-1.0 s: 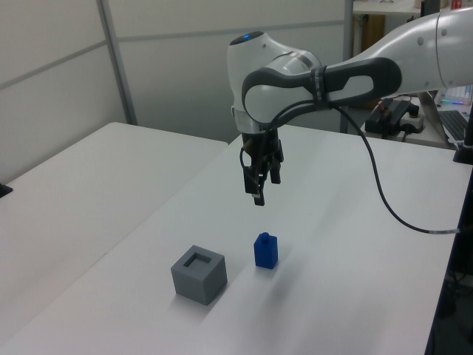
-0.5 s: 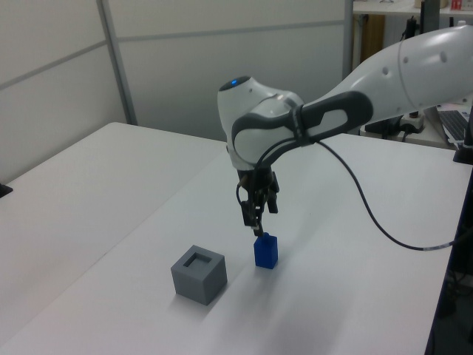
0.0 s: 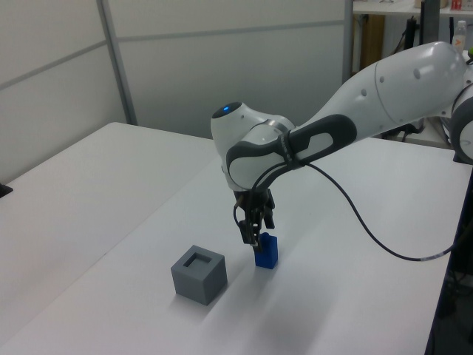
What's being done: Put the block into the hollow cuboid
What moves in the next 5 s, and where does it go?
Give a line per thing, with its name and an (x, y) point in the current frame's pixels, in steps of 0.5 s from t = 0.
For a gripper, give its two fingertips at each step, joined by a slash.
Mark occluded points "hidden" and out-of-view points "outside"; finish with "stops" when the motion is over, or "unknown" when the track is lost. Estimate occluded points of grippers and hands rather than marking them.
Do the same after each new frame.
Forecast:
blue block: (266, 251) (265, 251) (239, 227) (211, 212) (191, 232) (195, 245) (201, 251) stops
gripper: (270, 228)/(258, 250) (268, 239)/(262, 251) (245, 216)/(237, 227) (219, 200)/(207, 209) (200, 219)/(187, 228) (203, 231)/(190, 240) (208, 236)/(196, 246) (213, 235)/(198, 248) (214, 218)/(192, 236) (253, 169)/(236, 187) (282, 147)/(264, 164)

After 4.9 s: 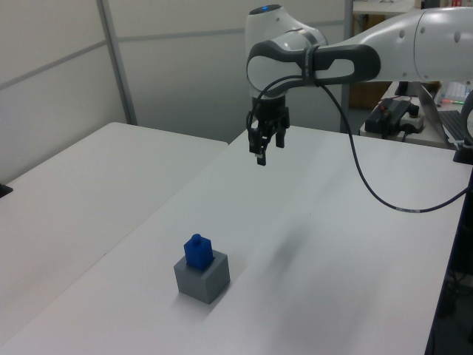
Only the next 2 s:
gripper: (279, 149)/(262, 166) (292, 141)/(274, 157) (291, 142)/(274, 157) (294, 148)/(277, 164) (286, 151)/(269, 167)

